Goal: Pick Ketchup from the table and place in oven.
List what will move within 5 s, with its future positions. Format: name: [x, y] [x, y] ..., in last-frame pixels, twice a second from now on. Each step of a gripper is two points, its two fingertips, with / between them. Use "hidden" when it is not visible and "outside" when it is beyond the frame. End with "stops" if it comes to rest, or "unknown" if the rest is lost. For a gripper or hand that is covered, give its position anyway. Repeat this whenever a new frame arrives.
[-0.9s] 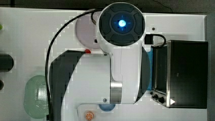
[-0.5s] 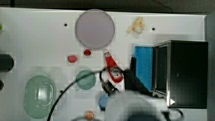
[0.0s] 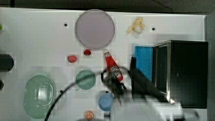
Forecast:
red ketchup bottle: [113, 68] [113, 68] hidden [112, 68] [111, 65] [113, 60] [118, 57] [131, 54] [140, 58] [149, 65] [156, 64]
gripper: [133, 100]/[115, 80] [120, 82]/[105, 72] [121, 76]/[106, 74] [122, 68]/[108, 69] [119, 76]/[107, 77] [117, 71]/[107, 72] [119, 69]/[109, 70] [133, 65]/[120, 66] [140, 69]/[130, 70] [146, 79]/[138, 79] [156, 73]/[147, 72]

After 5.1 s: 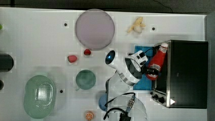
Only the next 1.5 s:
gripper: [157, 74]/[148, 73] [158, 73]/[146, 73] [147, 73]/[134, 67] [127, 58]/[113, 45]

